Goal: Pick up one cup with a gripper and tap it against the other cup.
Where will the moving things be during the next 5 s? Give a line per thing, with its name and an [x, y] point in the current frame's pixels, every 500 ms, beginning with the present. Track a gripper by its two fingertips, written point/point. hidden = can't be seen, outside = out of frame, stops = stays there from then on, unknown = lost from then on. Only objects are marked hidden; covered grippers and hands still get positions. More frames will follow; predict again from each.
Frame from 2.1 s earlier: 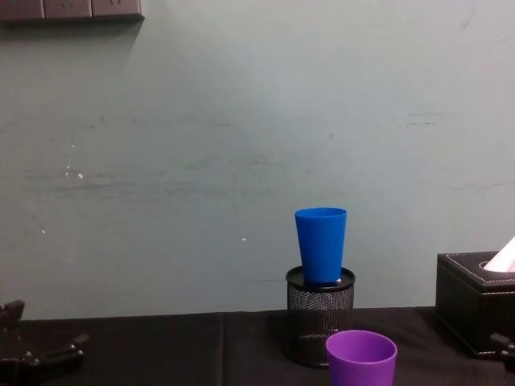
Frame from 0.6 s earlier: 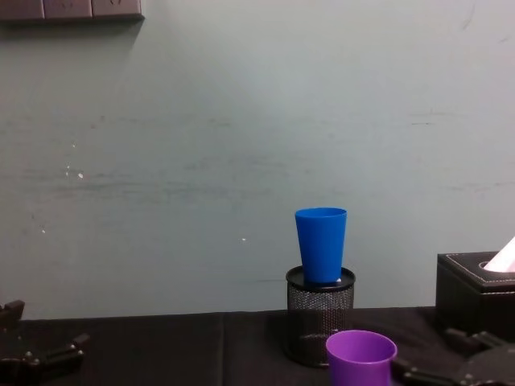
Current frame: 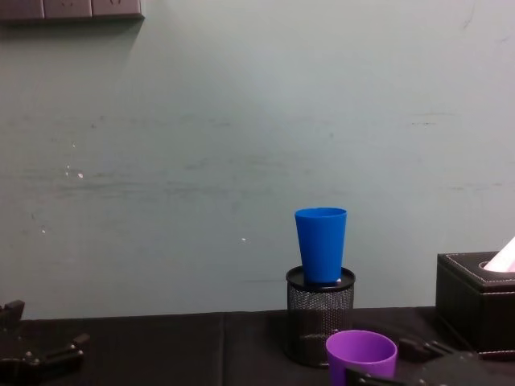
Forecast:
purple plastic cup: [361, 376] [361, 376] [361, 376] [360, 368] [360, 321] [361, 287] [362, 276] stops
right gripper: [348, 376]/[402, 347] [323, 368]/[375, 341] [319, 372]/[369, 346] [321, 367]/[368, 345] [323, 315]/[368, 299] [324, 276]/[368, 265] [323, 264]/[368, 255] stops

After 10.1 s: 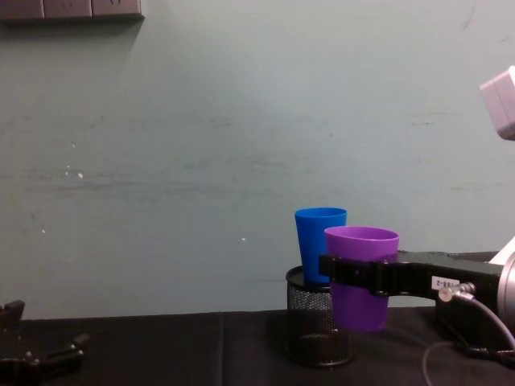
purple plastic cup: [361, 277] [361, 277] [361, 277] [357, 274] [348, 269] [334, 262] [329, 258] stops
right gripper: [322, 265]/[367, 256] [322, 265]/[367, 256] [322, 265]/[367, 256] [319, 263]/[359, 254] [314, 259]/[345, 251] [302, 252]/[328, 246] [298, 248]/[323, 243] stops

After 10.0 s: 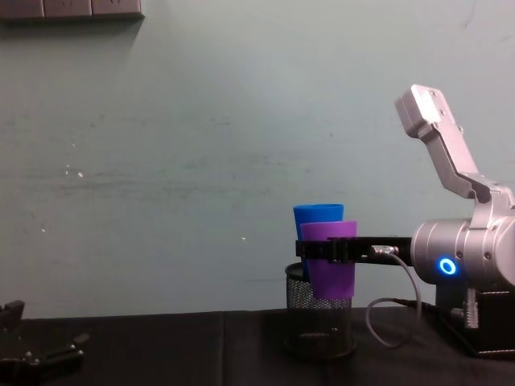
purple plastic cup: [330, 259] [330, 259] [330, 259] [330, 259] [330, 259] [330, 259] [340, 276] [353, 306] [371, 362] [377, 373] [384, 383]
right gripper: [299, 249]/[323, 244] [299, 249]/[323, 244] [299, 249]/[323, 244] [299, 249]/[323, 244] [299, 249]/[323, 244] [299, 249]/[323, 244] [305, 265]/[336, 257] [314, 298]/[354, 285] [334, 359]/[384, 336] [360, 327]/[412, 313] [387, 296]/[440, 290]

